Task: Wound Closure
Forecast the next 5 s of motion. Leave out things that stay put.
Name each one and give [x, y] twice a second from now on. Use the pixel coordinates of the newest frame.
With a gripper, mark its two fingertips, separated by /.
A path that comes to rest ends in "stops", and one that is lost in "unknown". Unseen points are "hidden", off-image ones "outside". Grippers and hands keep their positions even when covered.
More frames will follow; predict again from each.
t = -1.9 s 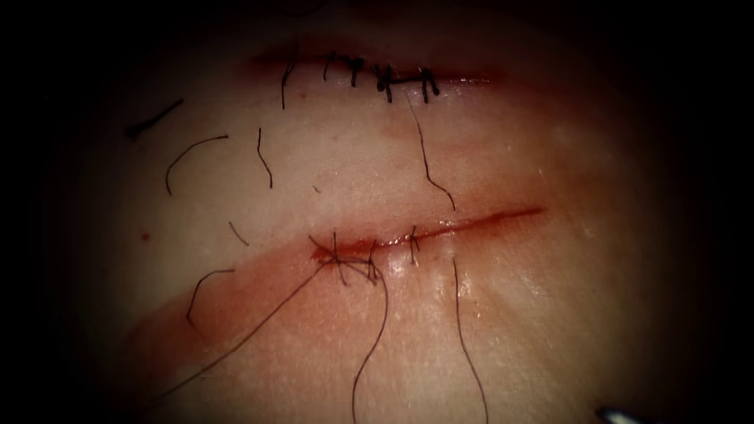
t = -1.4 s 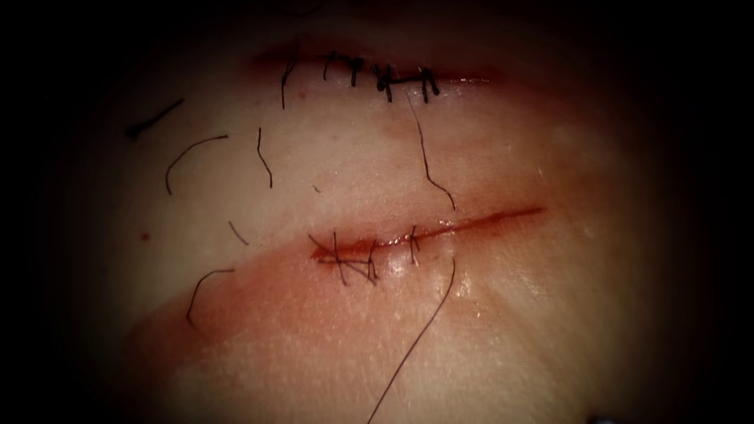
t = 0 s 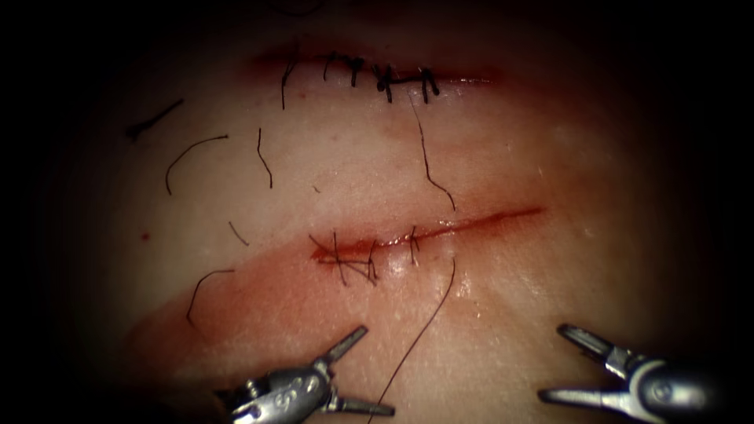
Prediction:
thin black suture thread: [441, 261] [441, 261] [441, 261] [440, 264] [426, 277] [395, 271] [395, 250] [398, 250] [398, 251] [398, 254] [398, 258]
left gripper: [365, 329]/[394, 412] [363, 374]/[383, 419] [365, 402]/[375, 418] [374, 389]/[375, 398] [385, 351]/[388, 360] [398, 272]/[399, 281] [441, 194]/[443, 204] [448, 205]/[450, 215] [448, 215]/[449, 224] [431, 227]/[437, 252] [414, 252]/[421, 288]
right gripper: [558, 329]/[540, 395] [540, 298]/[520, 365] [524, 285]/[503, 353] [506, 272]/[484, 340] [462, 207]/[442, 270] [425, 220]/[423, 274] [422, 258]/[430, 312] [411, 247]/[416, 304] [427, 213]/[423, 268] [433, 190]/[423, 244] [421, 194]/[413, 248]

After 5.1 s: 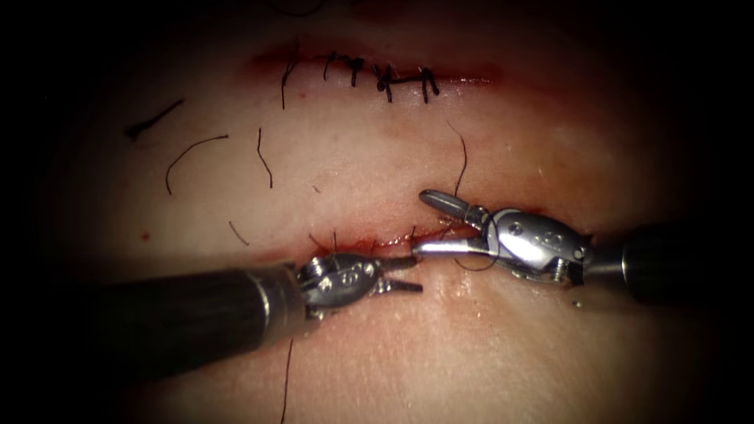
thin black suture thread: [398, 259] [398, 257] [398, 259] [399, 261] [403, 271] [403, 269] [391, 261] [379, 254] stops
left gripper: [416, 260]/[422, 289] [413, 251]/[417, 271] [408, 269]/[409, 277] [408, 275]/[410, 284] [419, 293]/[421, 304] [430, 279]/[431, 290] [429, 240]/[430, 251] [428, 200]/[429, 212] [429, 201]/[430, 212] [431, 212]/[431, 222] [434, 224]/[434, 234]
right gripper: [421, 194]/[413, 249] [424, 199]/[417, 254] [426, 196]/[418, 250] [429, 195]/[421, 250] [414, 197]/[406, 250] [415, 205]/[406, 254] [409, 222]/[402, 272] [403, 239]/[398, 290] [411, 230]/[405, 277] [422, 215]/[415, 256] [434, 200]/[424, 235]

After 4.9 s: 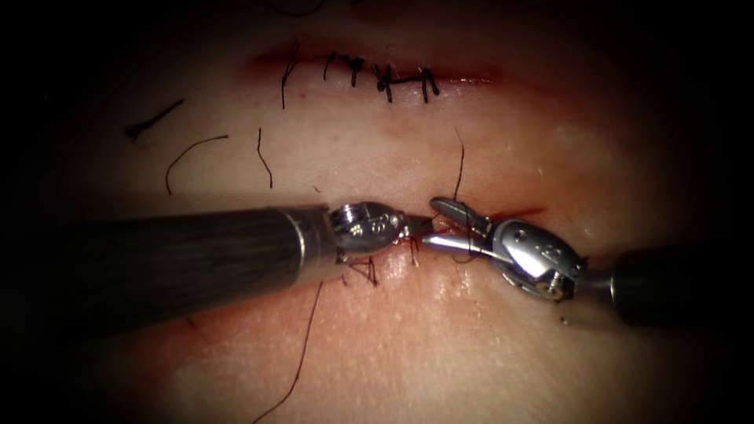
thin black suture thread: [384, 252] [389, 259] [401, 259] [398, 261] [398, 259] [391, 257] [380, 255] [371, 254] [371, 250] [370, 237] [369, 227]
left gripper: [432, 220]/[432, 230] [443, 240]/[443, 250] [462, 237]/[463, 246] [469, 243]/[470, 253] [468, 239]/[469, 250] [462, 244]/[462, 254] [446, 216]/[447, 226] [433, 191]/[434, 200] [431, 174]/[432, 184] [440, 134]/[441, 143] [446, 100]/[447, 109]
right gripper: [431, 203]/[423, 239] [443, 188]/[426, 220] [476, 198]/[456, 226] [475, 185]/[452, 211] [468, 184]/[443, 207] [439, 185]/[436, 192] [437, 211]/[433, 218] [437, 235]/[433, 242] [447, 251]/[442, 258] [444, 269]/[440, 276] [441, 284]/[438, 291]

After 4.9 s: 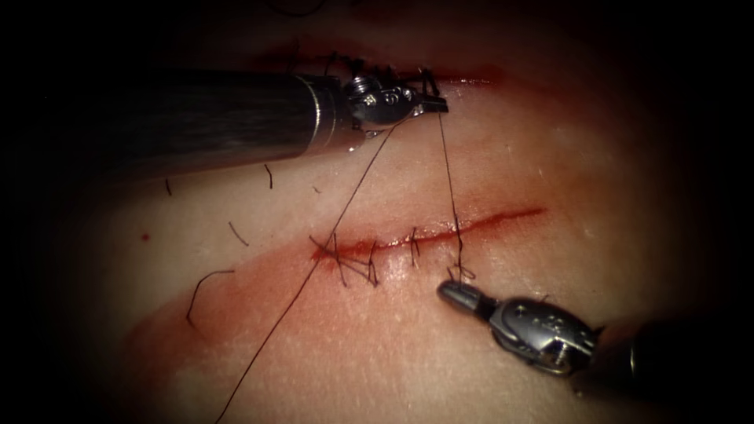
thin black suture thread: [370, 227] [368, 225] [368, 222] [369, 218] [372, 219] [371, 222] [369, 226] [368, 230] [373, 233] [379, 237] [384, 240]
left gripper: [447, 101]/[448, 111] [442, 94]/[443, 104] [443, 78]/[443, 86] [451, 60]/[451, 69] [456, 58]/[457, 68] [453, 61]/[454, 71] [449, 64]/[449, 74] [444, 67]/[444, 77] [430, 78]/[438, 107] [416, 89]/[432, 137] [402, 106]/[420, 156]
right gripper: [442, 284]/[438, 291] [438, 283]/[435, 291] [428, 307]/[427, 314] [423, 308]/[422, 316] [425, 309]/[423, 318] [425, 318]/[424, 326] [425, 327]/[423, 335] [424, 337]/[423, 345] [470, 327]/[468, 357] [517, 317]/[514, 369] [542, 313]/[539, 377]

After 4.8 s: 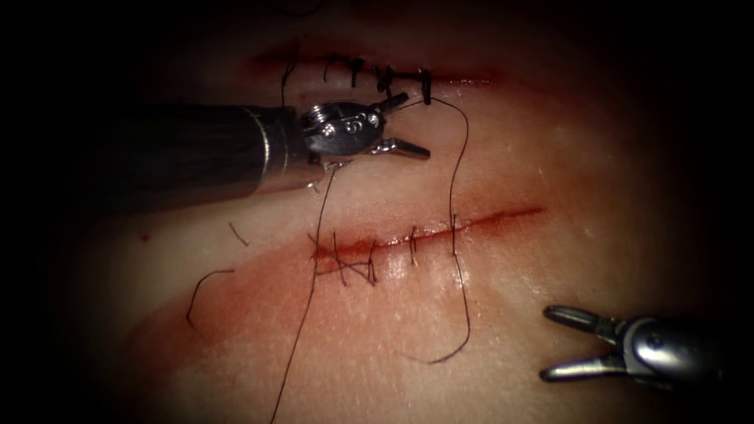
thin black suture thread: [383, 239] [385, 240] [386, 241] [389, 256] [392, 271] [395, 282] [395, 281] [397, 287] [398, 302] stops
left gripper: [408, 95]/[429, 155] [394, 122]/[406, 157] [381, 148]/[383, 159] [399, 190]/[401, 201] [417, 232]/[419, 242] [433, 263]/[435, 274] [442, 255]/[443, 265] [440, 262]/[442, 271] [442, 280]/[443, 290] [438, 281]/[439, 292] [435, 283]/[436, 293]
right gripper: [544, 311]/[541, 376] [540, 316]/[535, 379] [535, 320]/[530, 383] [503, 265]/[500, 318] [471, 210]/[470, 253] [443, 176]/[446, 209] [434, 223]/[445, 248] [429, 272]/[455, 301] [428, 331]/[465, 360] [424, 353]/[462, 378] [437, 358]/[444, 364]

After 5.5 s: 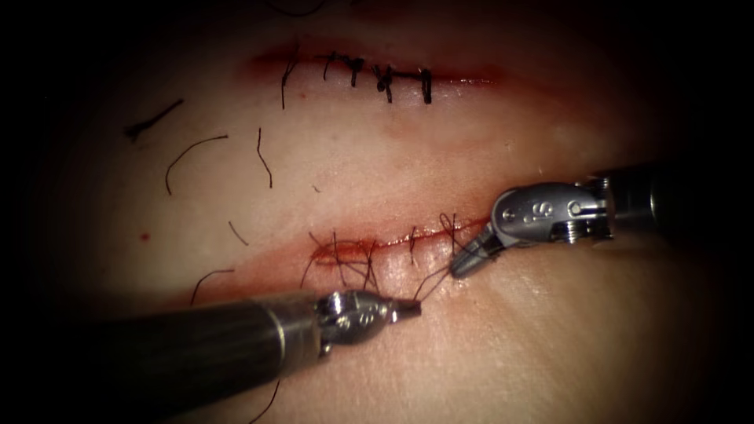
thin black suture thread: [383, 289] [386, 292] [386, 297] [377, 312] [377, 320] [378, 320] [384, 320] [396, 319] [401, 320] stops
left gripper: [419, 303]/[421, 313] [412, 343]/[413, 353] [402, 383]/[404, 392] outside outside outside outside outside outside outside outside
right gripper: [450, 271]/[456, 278] [459, 222]/[465, 230] [465, 173]/[471, 181] [463, 167]/[469, 174] [459, 160]/[464, 168] [454, 159]/[459, 167] [471, 157]/[478, 177] [517, 168]/[527, 215] [578, 204]/[588, 253] [598, 208]/[600, 261] [481, 246]/[479, 302]

